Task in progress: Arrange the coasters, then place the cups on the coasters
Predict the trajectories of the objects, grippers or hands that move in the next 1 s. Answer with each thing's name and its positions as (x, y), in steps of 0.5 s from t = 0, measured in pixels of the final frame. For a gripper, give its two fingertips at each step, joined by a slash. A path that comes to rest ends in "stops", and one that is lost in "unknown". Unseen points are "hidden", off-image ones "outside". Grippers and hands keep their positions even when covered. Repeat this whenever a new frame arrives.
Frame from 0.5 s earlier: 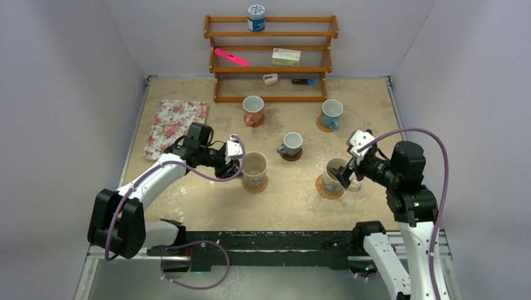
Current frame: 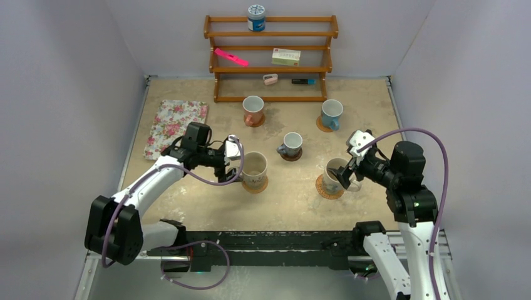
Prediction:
robot's left gripper: (242, 157)/(243, 179) (236, 149)/(239, 175) (214, 137)/(227, 163)
robot's right gripper: (328, 167)/(346, 143) (328, 169)/(346, 145) (336, 177)/(358, 155)

